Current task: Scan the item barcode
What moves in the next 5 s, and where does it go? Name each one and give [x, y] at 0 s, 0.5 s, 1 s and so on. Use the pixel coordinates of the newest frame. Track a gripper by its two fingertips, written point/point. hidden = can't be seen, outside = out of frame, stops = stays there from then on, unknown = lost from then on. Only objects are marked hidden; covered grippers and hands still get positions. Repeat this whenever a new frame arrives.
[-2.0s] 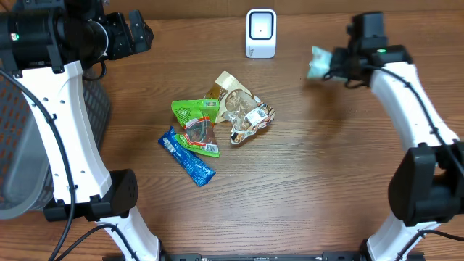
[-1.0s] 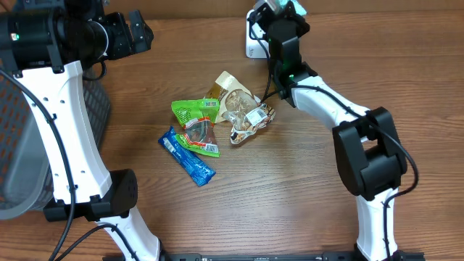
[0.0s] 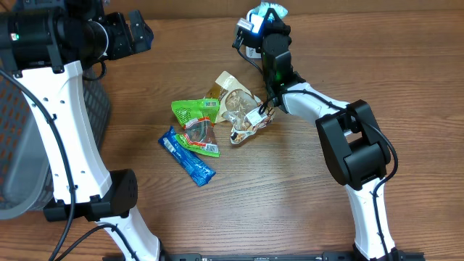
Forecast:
teal packet: [267, 13] [272, 14] [277, 16] [300, 34] [368, 91] [368, 106] [368, 115] stops
beige and brown snack pouch: [240, 107] [240, 107] [240, 107] [240, 107] [240, 107] [240, 107] [240, 107] [239, 108] [242, 108] [252, 122] [247, 121]
right gripper: [269, 9]/[273, 9] [271, 10]/[275, 11] [276, 13]/[279, 14] [304, 33]/[307, 35] [374, 87]/[377, 91] [353, 80]/[363, 86] [305, 82]/[320, 91] [251, 98]/[263, 107] [257, 107]/[262, 110] [262, 126]/[273, 129] [252, 116]/[268, 123]

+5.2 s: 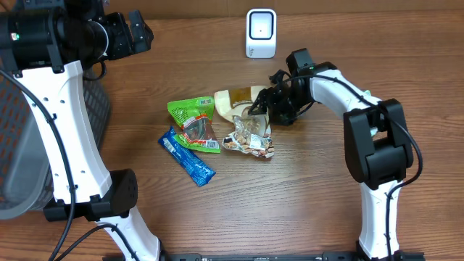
beige and brown snack pouch: [246, 121] [226, 123] [238, 103] [249, 84] [261, 67] [273, 51] [277, 66] [284, 105] [289, 126] stops
right gripper: [248, 112]/[265, 120] [240, 120]/[244, 123] [252, 99]/[255, 103] [264, 79]/[266, 83] [277, 60]/[278, 63] [290, 41]/[291, 44] [293, 57]/[294, 61] [292, 100]/[294, 104] [296, 115]/[301, 119] [285, 112]/[291, 115] [305, 90]/[313, 100]

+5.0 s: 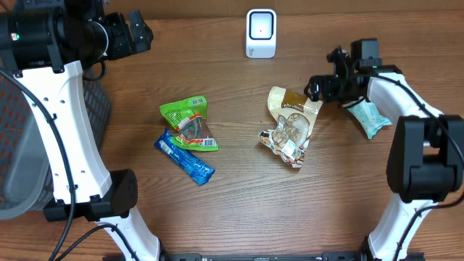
beige and brown snack pouch: [291, 125] [268, 141] [262, 125] [294, 108] [294, 108] [294, 108] [286, 109] [286, 111] [286, 109] [287, 97] [285, 79]
right gripper: [305, 90]/[313, 100] [276, 120]/[291, 124] [299, 119]/[303, 123] [315, 141]/[328, 149] [310, 76]/[318, 84] [292, 111]/[307, 114] [289, 112]/[301, 118] [283, 84]/[297, 92] [284, 106]/[299, 109] [289, 98]/[296, 100] [281, 78]/[286, 79]

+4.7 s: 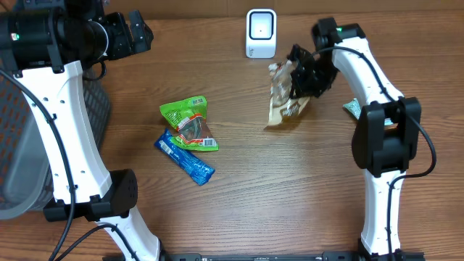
beige and brown snack pouch: [287, 93] [287, 51] [287, 12] [284, 17] [283, 19] [280, 23] [278, 27] [270, 29] [300, 39] [350, 56] [362, 97]
right gripper: [291, 94]/[294, 97] [283, 52]/[287, 53] [283, 15]/[287, 16] [281, 18]/[285, 19] [280, 20]/[283, 20] [277, 22]/[281, 23] [275, 24]/[280, 25] [269, 27]/[274, 28] [303, 38]/[307, 40] [360, 64]/[361, 68] [371, 95]/[373, 99]

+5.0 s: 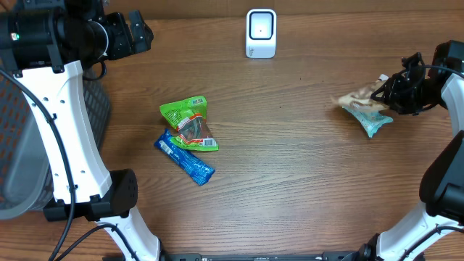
beige and brown snack pouch: [362, 97] [369, 87] stops
green snack bag: [189, 124] [189, 124] [189, 124] [189, 124] [198, 125] [207, 127] [241, 119] [249, 117] [249, 117] [254, 126] [252, 136]
right gripper: [371, 95]/[373, 99] [371, 65]/[382, 77] [301, 83]/[315, 94] [214, 114]/[228, 120] [215, 121]/[224, 126] [216, 128]/[220, 131] [237, 135]/[242, 139] [249, 102]/[257, 111] [246, 104]/[260, 110] [248, 113]/[262, 114] [250, 125]/[260, 125]

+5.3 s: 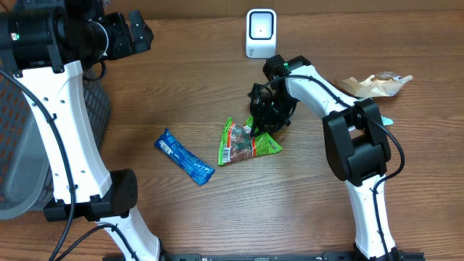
green snack bag: [247, 141] [264, 96] [274, 58] [282, 28] [285, 13] [285, 5] [280, 7] [274, 9] [271, 12] [277, 16] [319, 18]
right gripper: [251, 134]/[255, 136] [268, 90]/[271, 93] [280, 55]/[282, 59] [288, 27]/[291, 31] [286, 12]/[289, 14] [280, 3]/[285, 4] [275, 4]/[279, 5] [270, 5]/[274, 5] [268, 7]/[272, 7] [279, 12]/[282, 14] [323, 22]/[324, 27]

